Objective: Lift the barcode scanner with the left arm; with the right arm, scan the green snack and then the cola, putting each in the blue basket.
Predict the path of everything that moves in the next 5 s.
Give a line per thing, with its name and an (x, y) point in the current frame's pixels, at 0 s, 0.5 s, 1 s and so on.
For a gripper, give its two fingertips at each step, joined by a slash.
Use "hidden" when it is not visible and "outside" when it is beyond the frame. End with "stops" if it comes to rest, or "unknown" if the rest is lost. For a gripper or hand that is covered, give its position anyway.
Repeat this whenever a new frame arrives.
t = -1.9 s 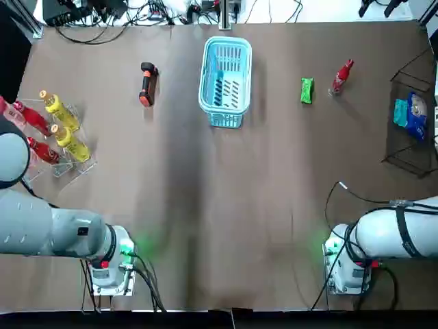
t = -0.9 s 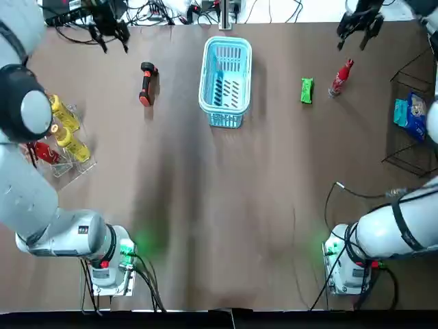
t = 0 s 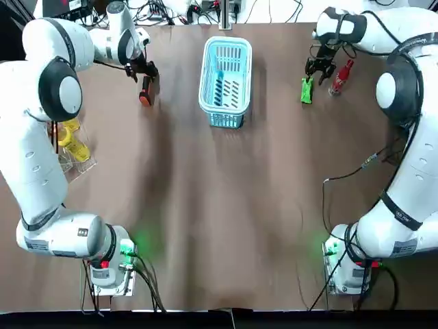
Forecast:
black and orange barcode scanner: (148, 84) (148, 84) (147, 84) (148, 71) (149, 59) (152, 46) (185, 37) (212, 36) (222, 35) (224, 33) (217, 33)
green snack packet: (307, 90) (307, 91) (307, 91) (305, 86) (303, 81) (299, 75) (267, 56) (243, 46) (236, 45) stops
left gripper: (136, 82)/(154, 80) (139, 84)/(155, 82) (144, 86)/(151, 85) (144, 72)/(151, 71) (144, 59)/(152, 57) (146, 46)/(155, 44) (178, 38)/(187, 33) (205, 37)/(214, 32) (215, 36)/(224, 30) (217, 34)/(226, 29) (210, 33)/(219, 29)
right gripper: (306, 82)/(320, 84) (306, 88)/(316, 91) (307, 90)/(311, 91) (305, 83)/(309, 85) (304, 77)/(307, 79) (301, 70)/(304, 72) (269, 51)/(272, 53) (246, 43)/(248, 45) (239, 42)/(241, 44) stops

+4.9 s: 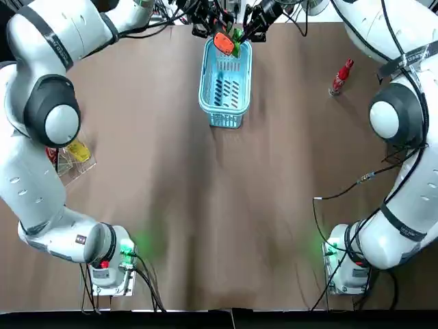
black and orange barcode scanner: (224, 33) (198, 33) (184, 37) (183, 38) (184, 39) (186, 39) (188, 41) stops
green snack packet: (235, 43) (230, 57) (229, 63) (233, 84) (234, 89) stops
left gripper: (216, 34)/(226, 29) (191, 33)/(200, 29) (177, 36)/(187, 33) (176, 38)/(185, 35) (178, 39)/(187, 35) (180, 39)/(189, 36) (181, 41)/(190, 37) stops
right gripper: (238, 40)/(240, 42) (234, 55)/(236, 57) (232, 61)/(234, 63) (231, 50)/(236, 57) (263, 40)/(270, 47) (299, 34)/(309, 39) (324, 40)/(336, 43) (346, 46)/(360, 47) (346, 54)/(357, 55) (345, 61)/(353, 63) (344, 65)/(349, 68)

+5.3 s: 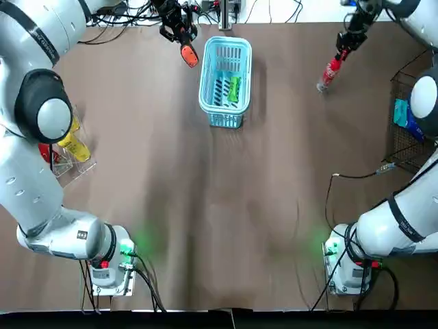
black and orange barcode scanner: (189, 43) (192, 35) (206, 36) (219, 56) (220, 55) (220, 52) (219, 51) (208, 51) (179, 57) (158, 70) (155, 82)
red cola bottle: (331, 71) (295, 61) (264, 56) (244, 43) (241, 44) (239, 47) (237, 57) (236, 72) (234, 85) (234, 94) (232, 97)
left gripper: (182, 43)/(192, 39) (184, 36)/(193, 31) (198, 37)/(207, 32) (212, 54)/(221, 50) (213, 54)/(222, 49) (213, 52)/(222, 47) (212, 51)/(221, 47) (201, 50)/(210, 47) (173, 56)/(182, 54) (154, 71)/(162, 70) (152, 84)/(159, 82)
right gripper: (338, 56)/(344, 60) (304, 43)/(310, 48) (274, 36)/(280, 42) (254, 26)/(260, 31) (250, 28)/(256, 33) (247, 30)/(253, 35) (244, 41)/(250, 45) (241, 58)/(247, 62) (237, 73)/(243, 76) (233, 85)/(240, 87) (231, 90)/(238, 91)

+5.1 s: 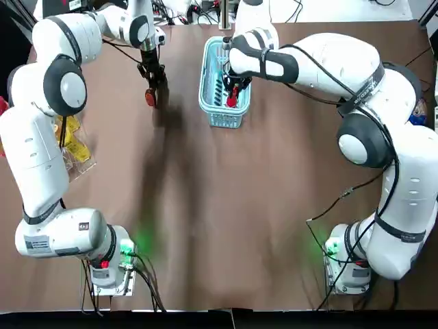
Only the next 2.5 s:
left gripper: (151, 87)/(159, 86) (145, 81)/(163, 79) (128, 40)/(149, 44) (105, 23)/(129, 25) (84, 21)/(110, 22) (85, 23)/(111, 24)
right gripper: (230, 91)/(237, 93) (229, 91)/(238, 93) (222, 87)/(240, 89) (230, 75)/(250, 76) (270, 37)/(292, 39) (320, 24)/(343, 24)

